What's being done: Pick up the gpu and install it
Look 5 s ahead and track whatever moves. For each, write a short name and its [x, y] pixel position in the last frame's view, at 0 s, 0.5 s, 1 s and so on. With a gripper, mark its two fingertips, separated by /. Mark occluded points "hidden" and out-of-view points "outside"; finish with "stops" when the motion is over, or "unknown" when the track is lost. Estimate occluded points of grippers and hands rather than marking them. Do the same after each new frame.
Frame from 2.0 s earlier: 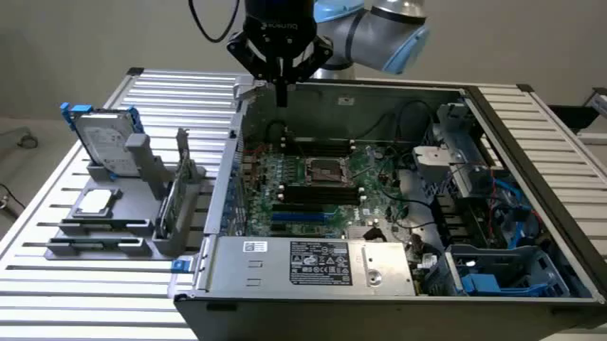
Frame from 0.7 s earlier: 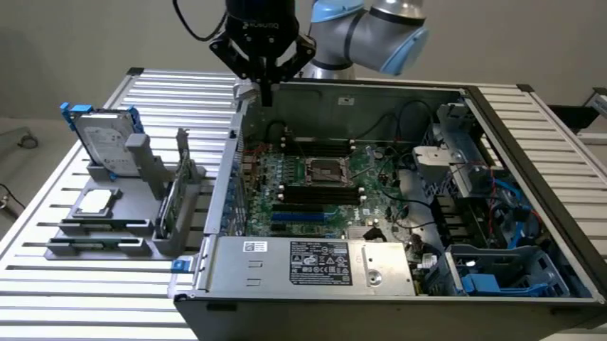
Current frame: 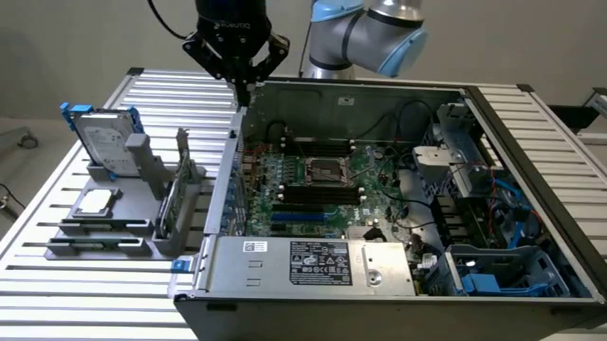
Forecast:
gripper: [245, 102]/[244, 102] [229, 104]/[228, 104] [213, 107]/[213, 107] [198, 111]/[197, 111] [183, 114]/[182, 114] [168, 117]/[168, 117] [163, 120]/[163, 120] [160, 124]/[160, 124] stops

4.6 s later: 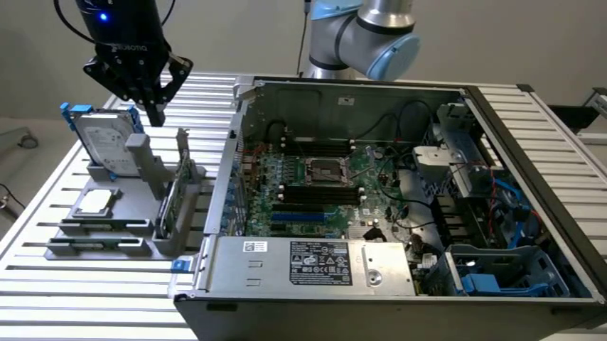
gripper: [159, 124]/[159, 124] [159, 124]/[159, 124] [164, 124]/[153, 124] [168, 130]/[149, 130] [168, 140]/[149, 140] [168, 148]/[149, 147] [170, 153]/[151, 152] [171, 157]/[153, 157] [173, 161]/[155, 161] [175, 165]/[157, 165] [176, 169]/[159, 170]

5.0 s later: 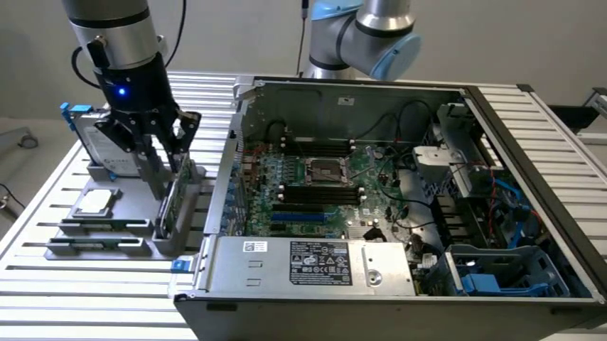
gripper: [176, 169]/[159, 170] [178, 173]/[160, 174] [179, 177]/[162, 177] [180, 181]/[163, 181] [182, 185]/[165, 185] [181, 188]/[164, 188] stops

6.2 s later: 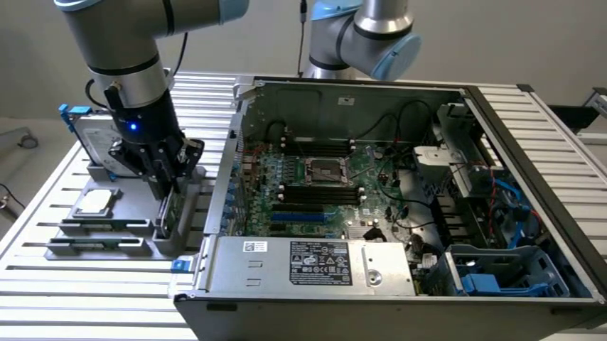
graphics card: [173, 195] [172, 192] [170, 188] [165, 179] [161, 169] [157, 159] [160, 150] [168, 140] [176, 131] [187, 121] [199, 112]
gripper: [178, 190]/[168, 190] [178, 188]/[168, 189] [176, 182]/[165, 182] [172, 175]/[162, 175] [168, 165]/[157, 165] [164, 154]/[152, 154] [164, 143]/[152, 143] [172, 132]/[160, 131] [183, 119]/[170, 119] [193, 106]/[180, 106] [207, 95]/[193, 95]

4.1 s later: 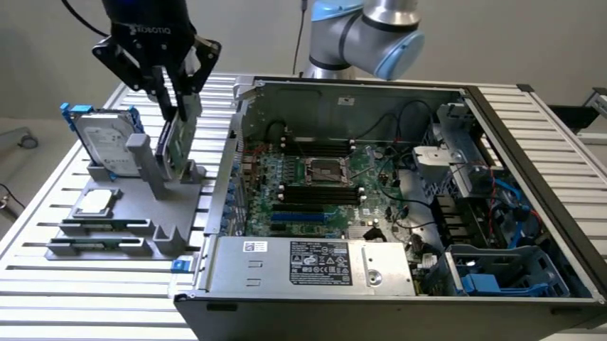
graphics card: [178, 129] [189, 119] [202, 111] [216, 105] [232, 106] [252, 111] [272, 118] [292, 125] [311, 132] [327, 136] [328, 136]
gripper: [185, 117]/[172, 116] [196, 104]/[182, 103] [210, 93]/[196, 93] [224, 91]/[210, 90] [243, 93]/[229, 92] [262, 96]/[248, 95] [281, 102]/[267, 102] [299, 109]/[286, 108] [316, 114]/[304, 113] [332, 120]/[320, 119] [332, 120]/[320, 120]

